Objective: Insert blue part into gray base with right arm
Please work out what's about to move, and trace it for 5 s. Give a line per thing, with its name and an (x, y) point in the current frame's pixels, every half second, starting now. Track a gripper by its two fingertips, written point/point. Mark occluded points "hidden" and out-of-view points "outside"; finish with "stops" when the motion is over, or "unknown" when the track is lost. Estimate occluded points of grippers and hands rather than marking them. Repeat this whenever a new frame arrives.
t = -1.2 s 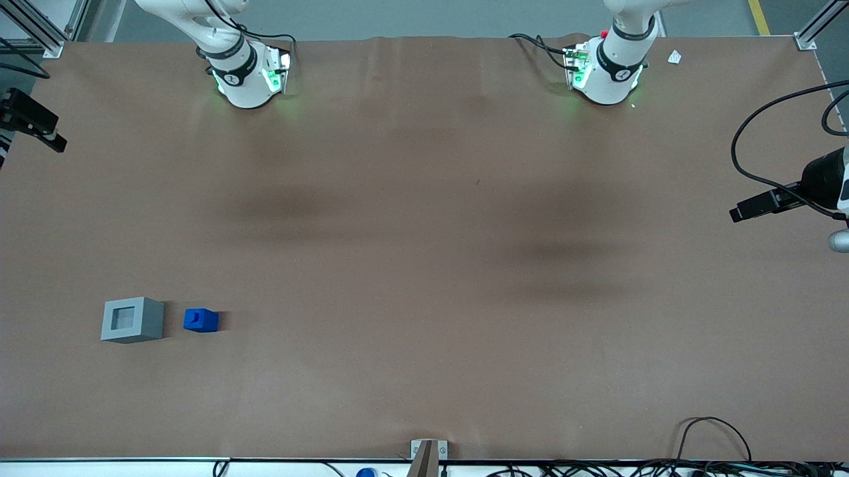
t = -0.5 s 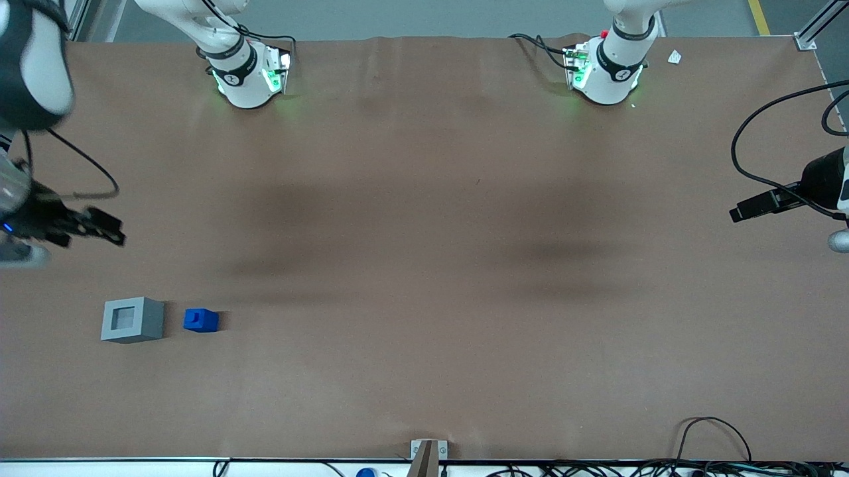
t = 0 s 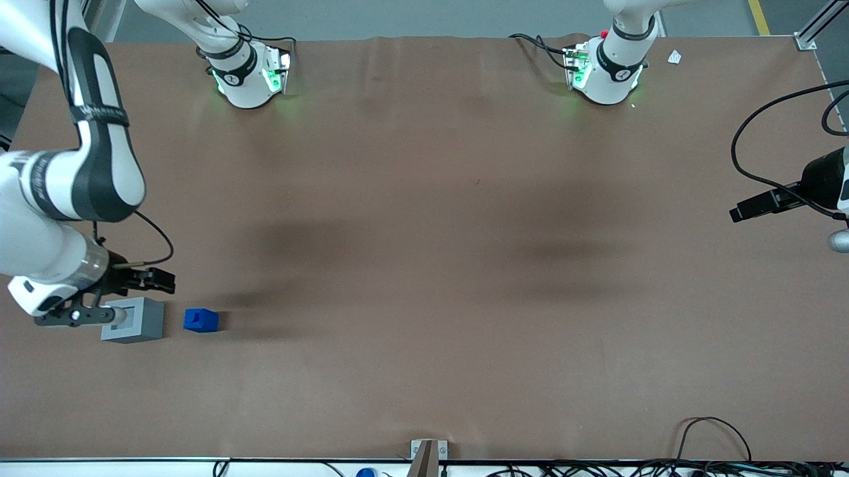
small blue block: (200, 321) (200, 321) (200, 321) (202, 322) (172, 324) (127, 318) (115, 310) (114, 311) stops
gripper: (129, 292)/(172, 289) (165, 318)/(203, 316) (178, 316)/(214, 315) (189, 319)/(212, 318) (161, 324)/(182, 324) (105, 318)/(127, 316) (102, 306)/(123, 305) (102, 307)/(122, 306) (99, 313)/(120, 313) (100, 318)/(121, 316) (85, 319)/(123, 317)

